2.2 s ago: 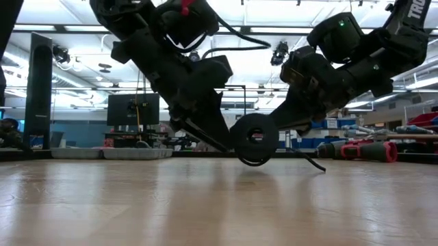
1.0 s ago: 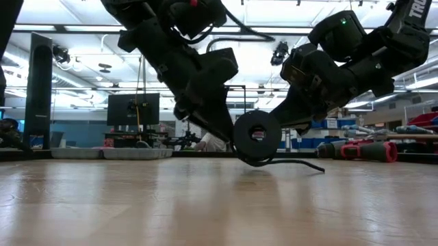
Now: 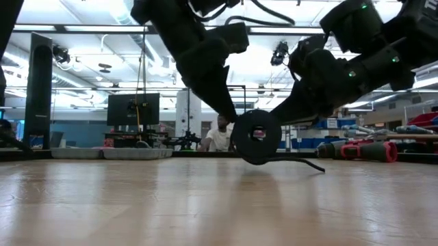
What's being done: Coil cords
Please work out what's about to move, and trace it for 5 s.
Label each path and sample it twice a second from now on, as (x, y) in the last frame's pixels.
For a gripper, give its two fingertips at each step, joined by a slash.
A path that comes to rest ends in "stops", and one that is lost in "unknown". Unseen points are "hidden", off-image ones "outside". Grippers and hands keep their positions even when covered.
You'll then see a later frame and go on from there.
black spool: (257, 134) (259, 135) (264, 130) (269, 137) (272, 144) (264, 144) (256, 144) (249, 144) stops
black cord: (268, 156) (270, 156) (272, 156) (279, 161) (283, 165) (278, 166) (272, 166) (268, 166) stops
robot's left gripper: (232, 121)/(234, 122) (227, 111)/(228, 108) (228, 101)/(229, 96) (245, 120)/(249, 118) (248, 124)/(254, 122) (244, 125)/(248, 125) (244, 125)/(248, 125) (248, 90)/(252, 86) outside (275, 4)/outside (238, 40)/(232, 29)
robot's right gripper: (263, 124)/(263, 124) (265, 125)/(265, 125) (269, 120)/(269, 120) (278, 125)/(278, 125) (277, 126)/(277, 127) (282, 122)/(279, 127) (294, 89)/(291, 94) (303, 69)/(299, 74) outside/(332, 3) outside outside

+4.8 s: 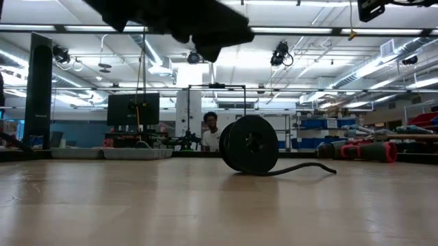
robot's left gripper: (254, 38)/(248, 25) (223, 53)/(216, 44) (216, 38)/(209, 22) outside outside (121, 10)/outside (102, 49)/(84, 37) (92, 91)/(74, 83) (100, 56)/(85, 47) (101, 48)/(86, 38) (101, 48)/(86, 38)

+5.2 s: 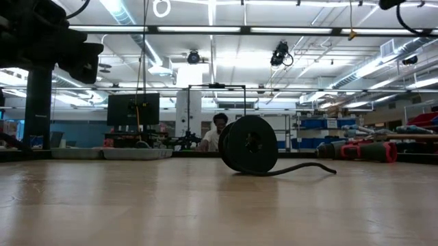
robot's right gripper: outside outside outside (393, 25)/(381, 32) (416, 6)/(401, 15) (419, 5)/(404, 13) stops

